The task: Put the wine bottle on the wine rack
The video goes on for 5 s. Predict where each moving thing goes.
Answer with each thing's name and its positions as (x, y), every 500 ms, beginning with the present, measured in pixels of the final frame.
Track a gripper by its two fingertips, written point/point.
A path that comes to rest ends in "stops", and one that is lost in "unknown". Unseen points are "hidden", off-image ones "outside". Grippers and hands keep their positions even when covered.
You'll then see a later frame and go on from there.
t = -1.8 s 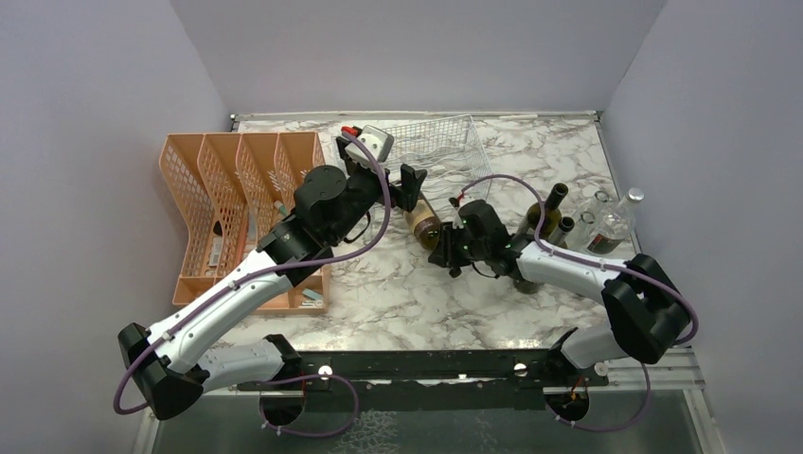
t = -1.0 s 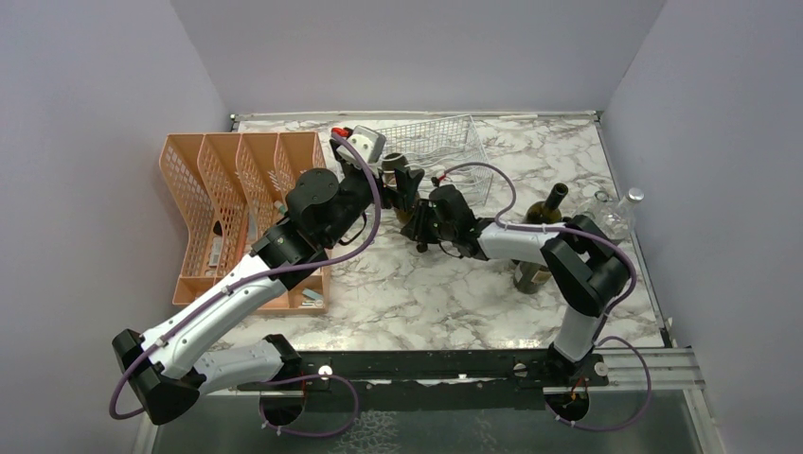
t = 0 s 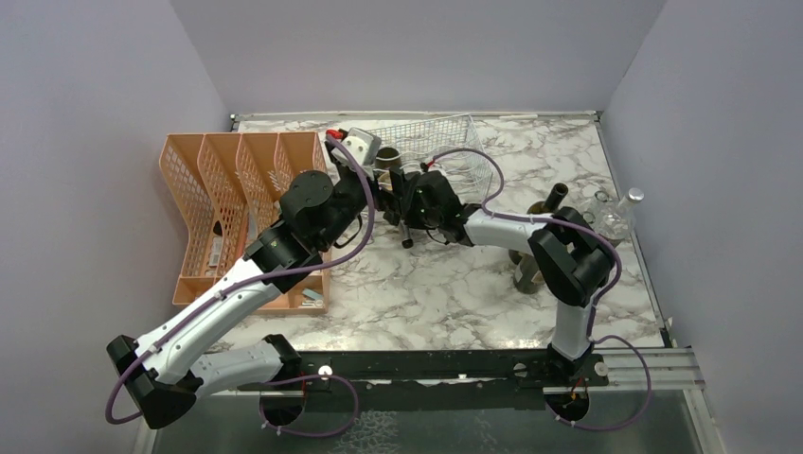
olive wine bottle with brown label: (541, 261) (541, 261) (541, 261) (541, 261) (541, 261) (529, 259) (498, 258) (472, 262) (456, 266) (449, 260) (447, 247)
robot's left gripper: (379, 152)/(419, 172) (367, 150)/(409, 170) (365, 174)/(404, 194) (372, 180)/(410, 199) (381, 185)/(417, 203) (387, 184)/(423, 203) (426, 217)/(450, 244) (457, 248)/(468, 282) (454, 251)/(464, 287) (458, 256)/(463, 289) (447, 230)/(455, 265)
robot's right gripper: (385, 216)/(409, 219) (415, 189)/(443, 187) (497, 175)/(528, 177) (558, 196)/(580, 201) (559, 217)/(574, 221) (551, 215)/(564, 217) (505, 217)/(516, 214) (476, 222)/(485, 216) (461, 232)/(467, 223) (454, 235)/(459, 225) (469, 238)/(484, 211)

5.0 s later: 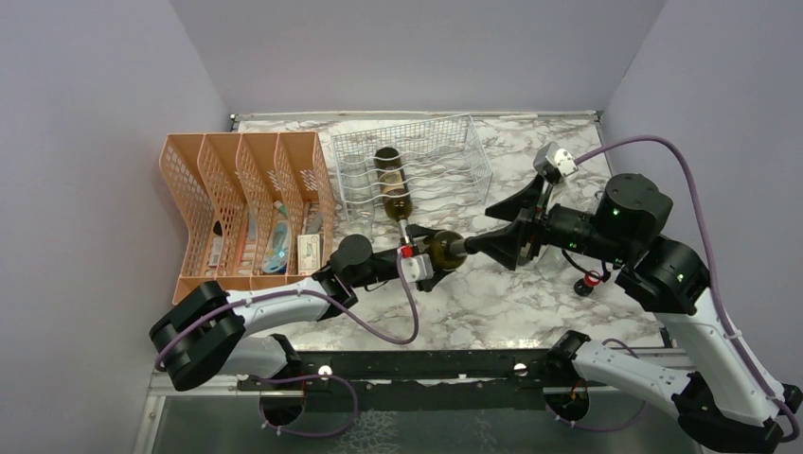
olive wine bottle with brown label: (447, 250) (451, 216) (453, 198) (452, 195) (467, 188) (483, 184) (469, 215) (453, 236) (447, 236) (444, 231) (434, 211)
robot's left gripper: (448, 232)/(456, 266) (458, 189)/(460, 214) (473, 179)/(467, 195) (472, 179)/(463, 194) (473, 173)/(463, 193) (460, 162)/(460, 192) (394, 131)/(434, 162) (387, 150)/(428, 172) (382, 155)/(423, 174) stops
robot's right gripper: (468, 238)/(483, 211) (480, 239)/(501, 220) (473, 260)/(493, 247) (470, 256)/(480, 251) (475, 251)/(484, 247) (488, 243)/(498, 240) (481, 273)/(490, 269) (470, 289)/(479, 286) (460, 285)/(469, 282) (455, 278)/(464, 276) (436, 254)/(445, 252)

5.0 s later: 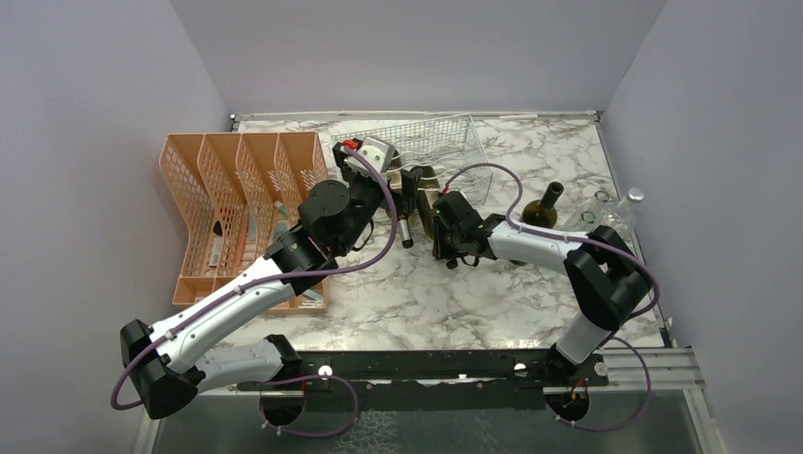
olive wine bottle with brown label: (433, 209) (430, 190) (428, 185) stops
dark wine bottle with black neck: (534, 227) (534, 227) (534, 227) (534, 227) (534, 227) (534, 227) (532, 228) (528, 230) (507, 239) (491, 245) (489, 247)
robot's left gripper: (377, 151)/(420, 169) (375, 155)/(417, 173) (374, 158)/(416, 176) (375, 159)/(416, 178) (368, 156)/(411, 174) (379, 155)/(421, 175) (387, 158)/(427, 179) (394, 162)/(433, 183) (441, 208)/(466, 236) (459, 225)/(480, 253) (468, 230)/(487, 260)
robot's right gripper: (435, 253)/(444, 251) (430, 234)/(439, 233) (429, 226)/(438, 225) (421, 218)/(445, 214) (439, 185)/(466, 180) (509, 159)/(543, 161) (540, 169)/(569, 174) (544, 185)/(556, 187) (512, 195)/(523, 194) (499, 197)/(509, 194) (496, 195)/(506, 192)

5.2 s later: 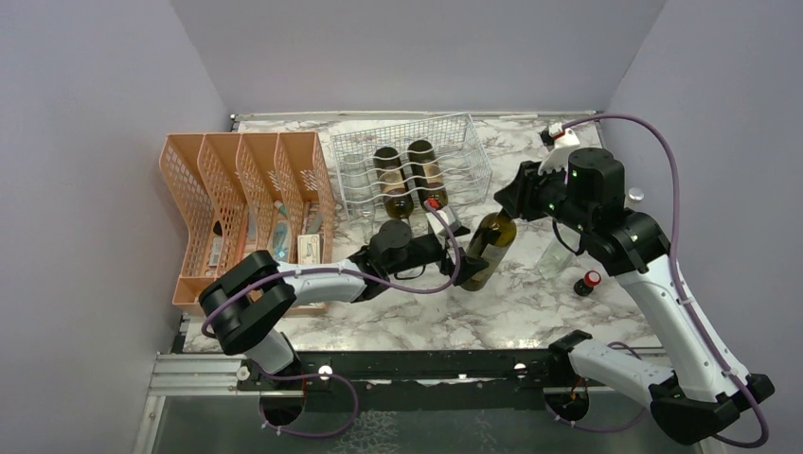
dark wine bottle with black neck: (489, 248) (493, 248) (491, 247) (488, 240) (482, 220) (474, 201) (474, 203) (473, 204) (476, 202) (507, 188) (503, 213)
robot's left gripper: (472, 232)/(489, 263) (480, 232)/(496, 263) (483, 230)/(497, 266) (486, 227)/(497, 259) (470, 206)/(481, 238) (480, 181)/(480, 204) (486, 188)/(481, 207) (486, 188)/(480, 208) (487, 184)/(479, 208) (481, 172)/(481, 200) (426, 138)/(464, 168)
robot's right gripper: (496, 194)/(507, 192) (500, 193)/(510, 190) (491, 202)/(500, 196) (490, 207)/(497, 197) (501, 212)/(520, 192) (510, 224)/(533, 214) (498, 248)/(514, 240) (493, 257)/(500, 254) (494, 252)/(502, 249) (510, 240)/(520, 239) (507, 262)/(516, 261)

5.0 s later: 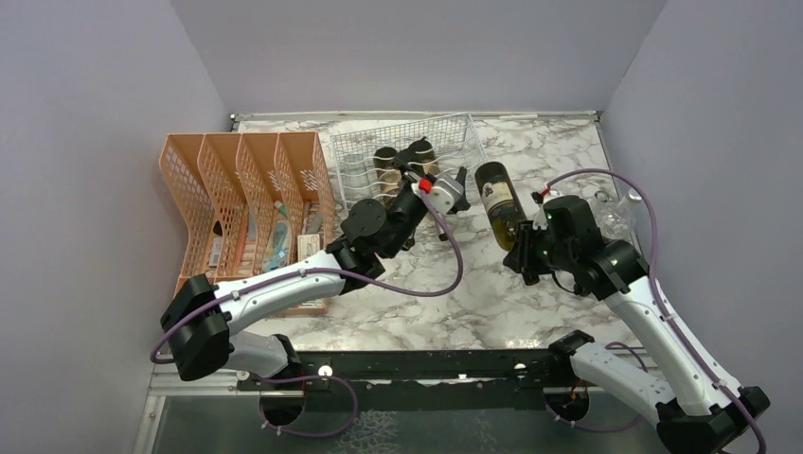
dark wine bottle with black neck: (504, 212) (491, 229) (482, 224) (475, 217) (466, 205) (457, 180) (455, 171) stops
robot's left gripper: (428, 138)/(465, 168) (420, 166)/(458, 191) (417, 174)/(454, 199) (416, 175)/(453, 200) (414, 177)/(451, 202) (411, 176)/(448, 201) (410, 176)/(448, 201) (408, 176)/(446, 201) (400, 174)/(439, 199) (404, 185)/(441, 209) (412, 188)/(448, 213)
robot's right gripper: (507, 261)/(517, 260) (496, 273)/(505, 273) (485, 263)/(494, 263) (479, 260)/(488, 260) (470, 245)/(479, 244) (460, 217)/(469, 216) (456, 202)/(472, 198) (457, 187)/(481, 182) (491, 167)/(519, 167) (569, 182)/(601, 192) (567, 215)/(597, 228)

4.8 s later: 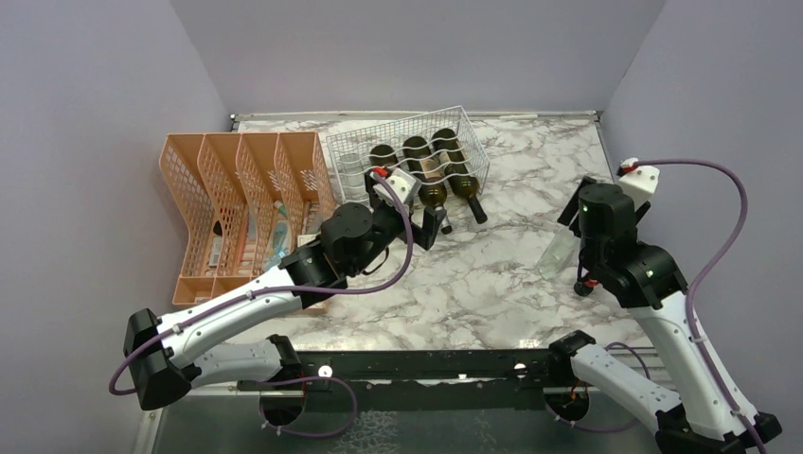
clear glass bottle: (566, 242) (566, 242) (566, 242) (558, 243) (527, 247) (493, 252) (478, 253) (469, 247) (470, 230) (474, 219) (477, 216)
robot's left gripper: (409, 186)/(446, 211) (413, 189)/(449, 214) (415, 190)/(450, 215) (417, 192)/(452, 217) (437, 208)/(467, 236) (467, 232)/(487, 263) (466, 249)/(479, 281) (467, 247)/(476, 271) (459, 213)/(464, 237) (465, 193)/(463, 211) (469, 195)/(464, 211)
robot's right gripper: (575, 202)/(606, 215) (569, 218)/(597, 230) (577, 217)/(593, 223) (576, 214)/(589, 219) (540, 207)/(553, 207) (500, 218)/(510, 214) (485, 223)/(492, 215) (484, 224)/(493, 211) (492, 212)/(509, 194) (482, 227)/(501, 211) (478, 241)/(496, 227)

